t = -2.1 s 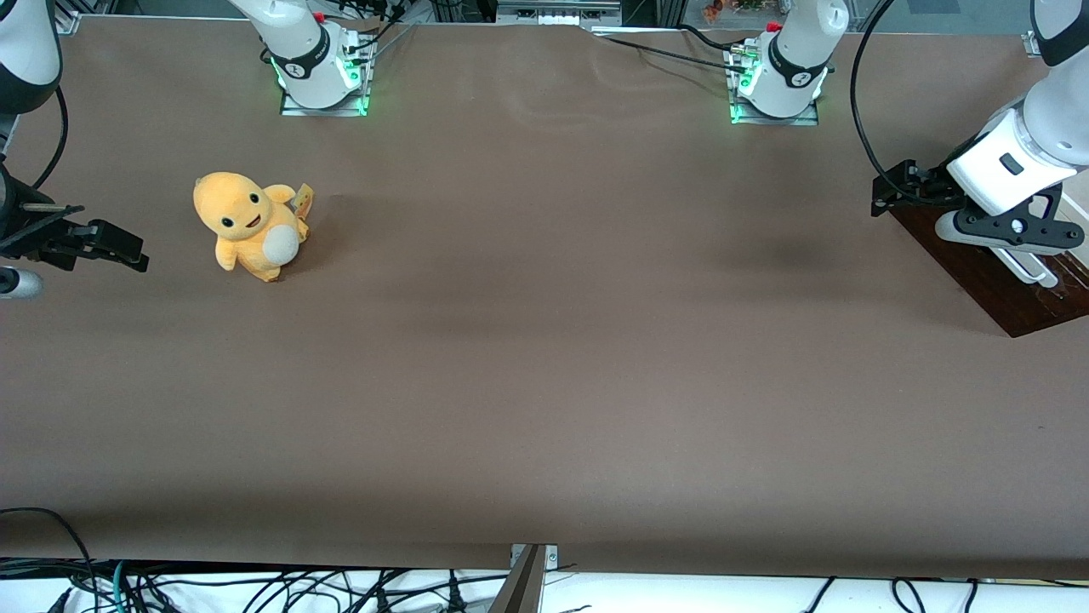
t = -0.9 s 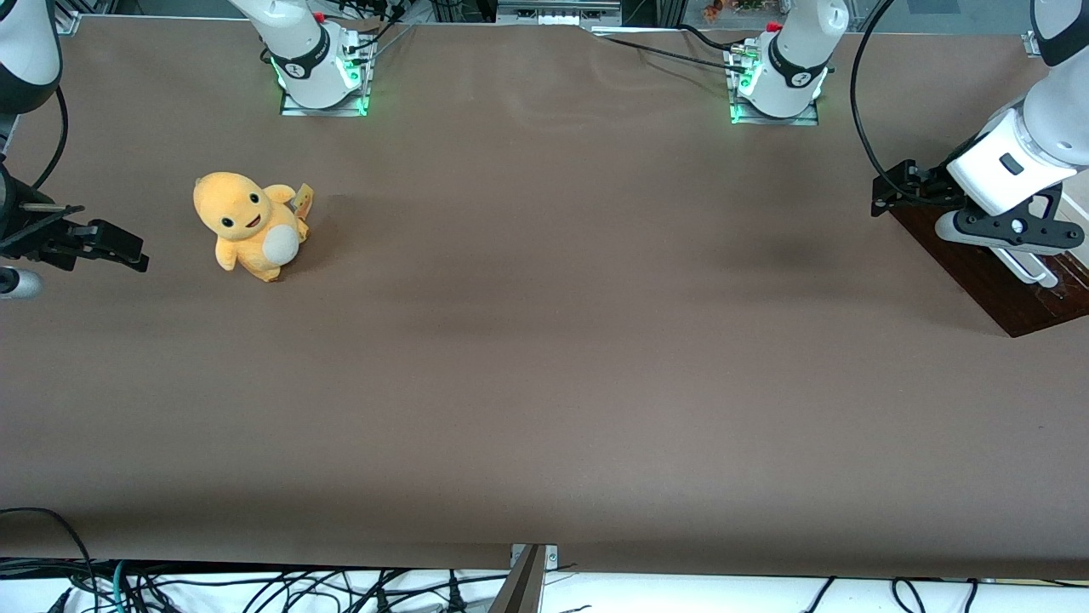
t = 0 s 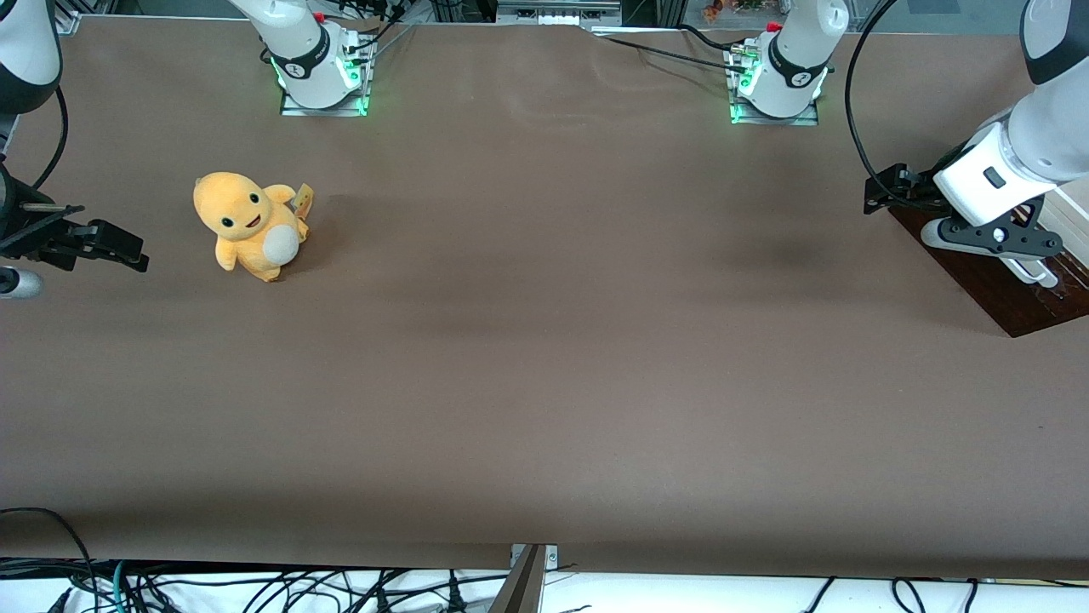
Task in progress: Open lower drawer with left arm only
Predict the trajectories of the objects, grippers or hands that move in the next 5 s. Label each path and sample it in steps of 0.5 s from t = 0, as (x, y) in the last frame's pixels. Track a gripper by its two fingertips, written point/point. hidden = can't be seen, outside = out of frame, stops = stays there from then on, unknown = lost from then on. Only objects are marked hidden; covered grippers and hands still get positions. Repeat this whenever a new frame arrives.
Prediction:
gripper: (867, 208)/(932, 217) (867, 209)/(931, 218) (894, 208)/(964, 208) (921, 217)/(992, 195) (881, 222)/(933, 196) (896, 240)/(934, 224) (947, 236)/(987, 221) (977, 235)/(1006, 223) (986, 232)/(999, 227) (989, 232)/(998, 228) (981, 237)/(989, 234)

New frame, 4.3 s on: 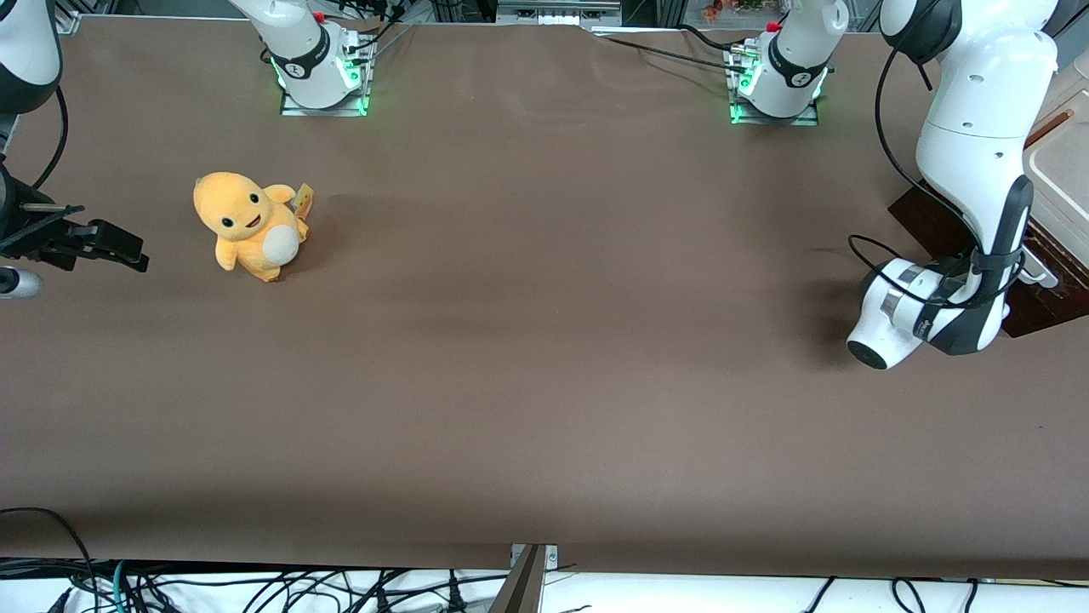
dark wooden drawer with white handle: (1026, 245) (1021, 249) (1016, 253) (1011, 256) (1005, 260) stops
gripper: (989, 231)/(998, 228) (989, 232)/(997, 228) (969, 247)/(977, 243) (962, 252)/(970, 248) (954, 257)/(962, 254) (950, 259)/(963, 253) (931, 266)/(969, 250) (908, 262)/(954, 244) (870, 248)/(933, 233) (845, 231)/(912, 222) (856, 200)/(923, 200)

